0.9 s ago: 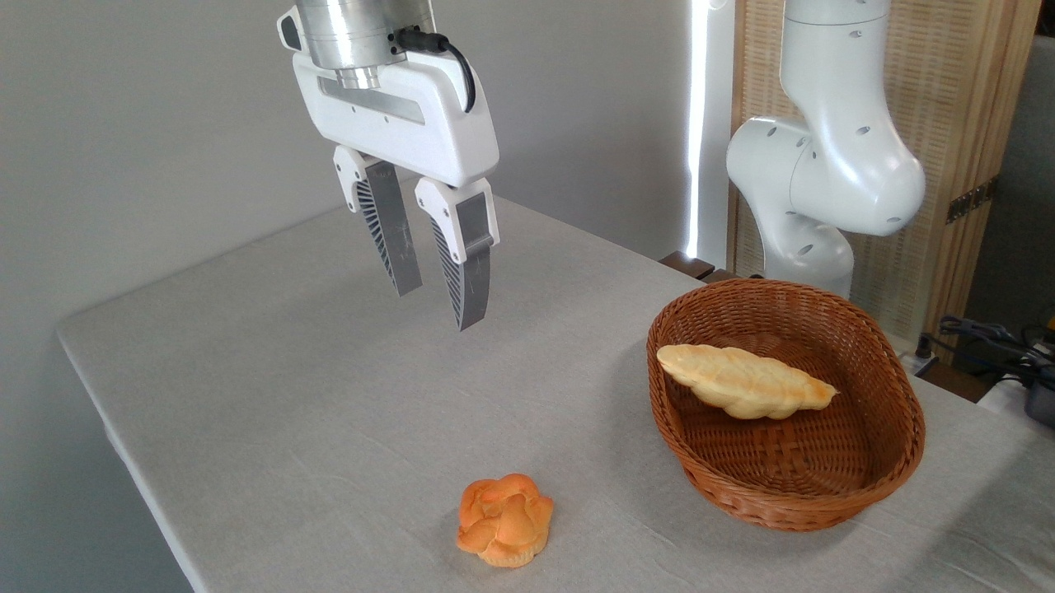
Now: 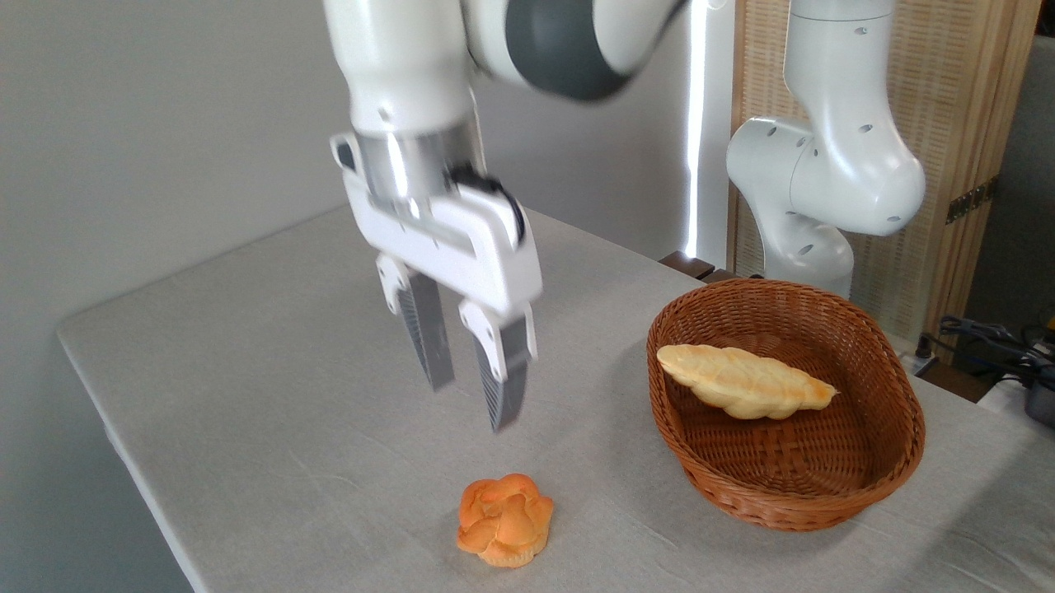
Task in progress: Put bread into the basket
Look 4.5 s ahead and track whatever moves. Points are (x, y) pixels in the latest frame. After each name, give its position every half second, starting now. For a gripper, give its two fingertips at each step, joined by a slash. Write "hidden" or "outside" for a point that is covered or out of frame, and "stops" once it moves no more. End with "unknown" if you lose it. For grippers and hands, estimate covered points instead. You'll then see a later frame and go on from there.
round orange braided bread roll: (504, 521) (504, 519) (503, 517) (563, 447) (687, 354) (750, 370) (781, 396) (770, 422) stops
robot gripper: (442, 387)/(503, 428) (467, 439)/(519, 483) (493, 491)/(536, 539) (554, 424)/(586, 454) (684, 331)/(707, 349) (743, 345)/(759, 362) (754, 335)/(770, 363) (657, 291)/(695, 344) (530, 268)/(589, 324) (438, 267)/(498, 310)

